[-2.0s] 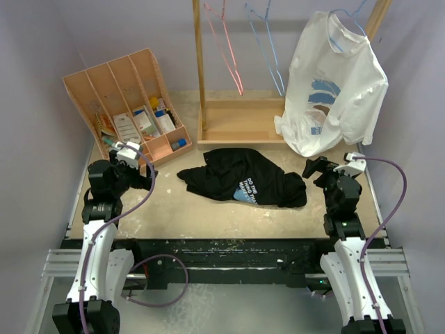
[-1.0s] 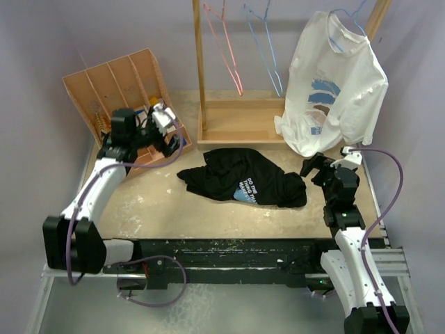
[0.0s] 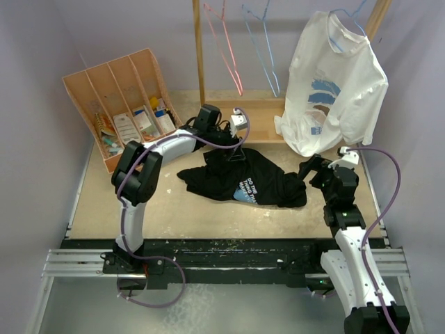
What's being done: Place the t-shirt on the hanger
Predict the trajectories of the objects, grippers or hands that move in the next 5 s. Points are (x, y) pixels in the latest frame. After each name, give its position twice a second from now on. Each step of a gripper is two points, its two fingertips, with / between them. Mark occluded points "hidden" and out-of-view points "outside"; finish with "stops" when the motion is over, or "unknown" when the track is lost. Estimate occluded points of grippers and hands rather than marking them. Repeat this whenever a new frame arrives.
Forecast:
robot's left gripper: (241, 147)/(246, 159) (253, 156)/(256, 164) (251, 163)/(251, 163) (239, 158)/(239, 158) (231, 166)/(234, 177) (251, 147)/(254, 163) (250, 163)/(251, 169) (249, 151)/(249, 151) (231, 143)/(231, 143) (216, 135)/(216, 135) (218, 141)/(218, 141)
robot's right gripper: (302, 163)/(324, 170) (301, 164)/(323, 171) (300, 165)/(322, 173) (296, 166)/(317, 173) (295, 164)/(317, 171) (295, 165)/(316, 171) (295, 165)/(316, 171) (293, 164)/(314, 170) (287, 143)/(306, 145) (284, 128)/(304, 127) (265, 146)/(282, 145)

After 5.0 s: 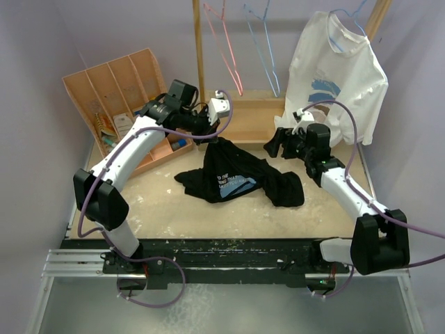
robot's left gripper: (218, 141)/(218, 141) (219, 141)/(219, 141) (218, 144)/(218, 144) (218, 121)/(218, 121) (218, 139)/(218, 139) (221, 168)/(223, 173) (220, 170)/(222, 183) (221, 159)/(224, 174) (222, 149)/(220, 169) (223, 159)/(219, 177) (226, 162)/(222, 176)
robot's right gripper: (265, 145)/(282, 144) (260, 157)/(276, 157) (268, 155)/(268, 155) (283, 136)/(283, 136) (287, 143)/(287, 143) (284, 164)/(284, 164) (283, 164)/(283, 164) (282, 165)/(282, 165) (280, 165)/(280, 165) stops

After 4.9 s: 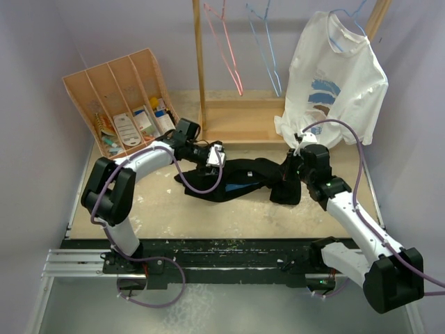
robot's left gripper: (225, 159)/(221, 175) (225, 173)/(225, 173) (217, 143)/(217, 143) (217, 130)/(217, 130) (219, 140)/(219, 140) (225, 138)/(225, 138) (228, 146)/(228, 146) (225, 150)/(225, 150) stops
robot's right gripper: (279, 167)/(279, 167) (279, 167)/(279, 167) (281, 152)/(281, 152) (270, 145)/(270, 145) (277, 147)/(282, 147) (273, 129)/(286, 126) (269, 77)/(293, 71) (255, 65)/(278, 58) (253, 56)/(272, 50) (264, 39)/(276, 35) (264, 47)/(274, 44)

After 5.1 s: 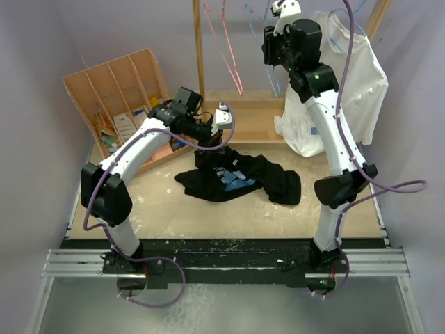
black t-shirt: (236, 176) (236, 176) (236, 177) (236, 177) (235, 174) (234, 173) (234, 171) (234, 171) (234, 172) (233, 173) (227, 172)
blue wire hanger: (264, 45) (260, 45) (279, 34) (292, 61) (299, 92) (284, 129) (270, 144) (265, 147) (260, 149) (255, 151) (251, 149)
robot's left gripper: (226, 152)/(226, 152) (226, 153)/(226, 153) (226, 155)/(226, 155) (225, 158)/(225, 158) (214, 143)/(214, 143) (203, 136)/(203, 136) (203, 131)/(203, 131) (203, 132)/(203, 132) (204, 134)/(204, 134) (201, 137)/(201, 137) (198, 135)/(198, 135)
robot's right gripper: (264, 46)/(273, 43) (264, 55)/(264, 55) (280, 40)/(280, 40) (290, 68)/(290, 68) (308, 100)/(308, 100) (294, 135)/(294, 135) (284, 151)/(284, 151) (279, 154)/(279, 154) (277, 155)/(277, 155) (268, 156)/(268, 156) (260, 149)/(260, 149)

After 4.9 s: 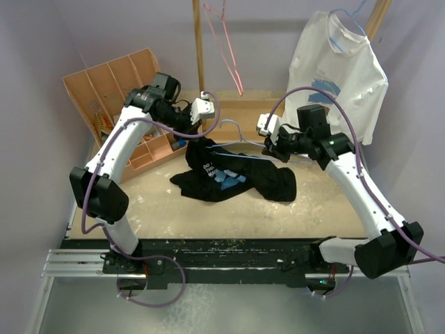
black t-shirt: (231, 173) (216, 168) stops
robot's left gripper: (199, 140)/(199, 140) (200, 126)/(200, 126) (209, 131)/(209, 131) (214, 126)/(214, 126) (218, 126)/(218, 126) (229, 129)/(229, 129) (238, 132)/(238, 132) (238, 132)/(239, 132) (241, 139)/(241, 140) (240, 136)/(240, 137) (240, 141)/(240, 143)
robot's right gripper: (262, 152)/(262, 152) (258, 150)/(258, 150) (257, 144)/(257, 144) (256, 139)/(256, 139) (253, 138)/(253, 138) (251, 138)/(251, 138) (250, 139)/(250, 139) (250, 146)/(250, 146) stops

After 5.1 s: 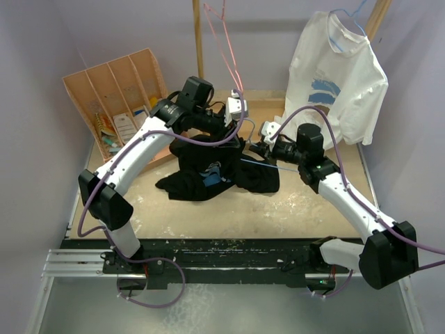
robot's left gripper: (240, 142)/(240, 146) (241, 142)/(241, 151) (241, 145)/(241, 153) (239, 144)/(239, 151) (238, 144)/(239, 152) (233, 148)/(233, 161) (231, 143)/(232, 158) (233, 132)/(235, 152) (233, 138)/(234, 156) (227, 140)/(228, 156) (227, 143)/(227, 151)

